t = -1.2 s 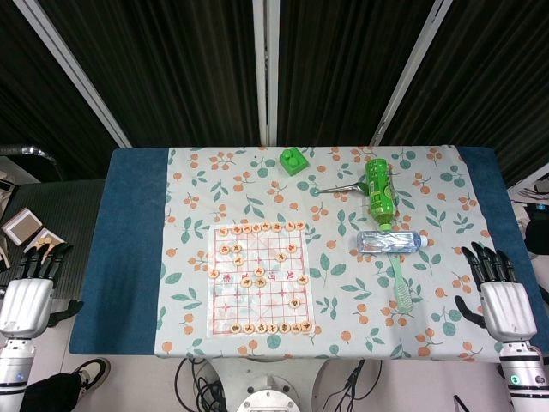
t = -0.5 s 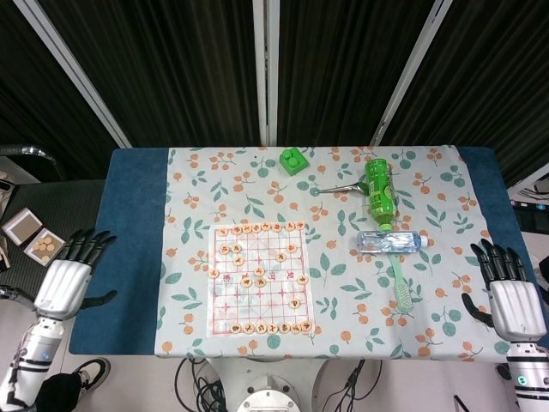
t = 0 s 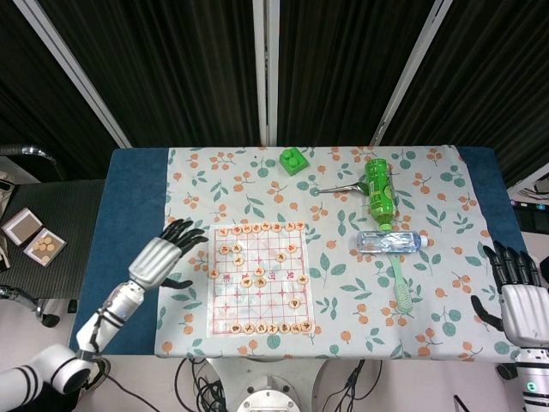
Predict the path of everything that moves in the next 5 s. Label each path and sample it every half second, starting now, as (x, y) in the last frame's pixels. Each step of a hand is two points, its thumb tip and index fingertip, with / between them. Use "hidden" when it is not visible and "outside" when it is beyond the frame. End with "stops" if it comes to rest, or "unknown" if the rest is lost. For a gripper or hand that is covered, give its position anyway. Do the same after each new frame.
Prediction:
round wooden chess piece: (238, 260) (238, 260) (238, 260) (238, 260) (238, 260) (239, 260) (242, 260) (255, 256) (255, 252) stops
left robot hand: (192, 282)/(208, 239) (227, 273)/(243, 239) (234, 271)/(247, 246) (236, 271)/(245, 252) (238, 268)/(245, 255) (238, 266)/(244, 256) (241, 266)/(245, 256) (253, 262)/(258, 251) (254, 257)/(260, 247) (255, 256)/(262, 245) (257, 255)/(265, 243)
right robot hand: (474, 296)/(485, 246) (480, 295)/(495, 246) (486, 294)/(504, 245) (487, 294)/(504, 245) (488, 295)/(504, 246) (486, 296)/(502, 247) (486, 297)/(501, 247) (487, 296)/(503, 246) stops

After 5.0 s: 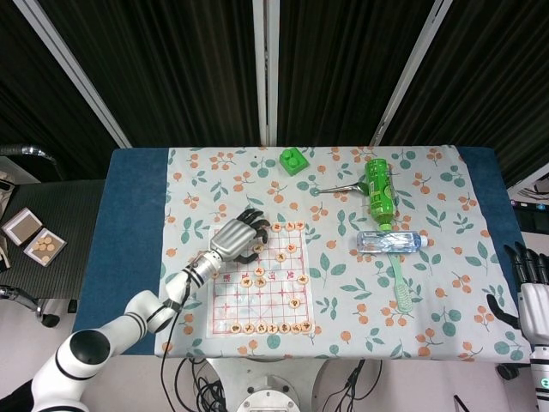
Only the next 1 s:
left robot hand: (257, 255)/(265, 243) (245, 247)/(260, 221) (123, 279)/(123, 237)
right robot hand: (490, 294)/(506, 245) (488, 294)/(504, 245) (486, 305)/(495, 256)

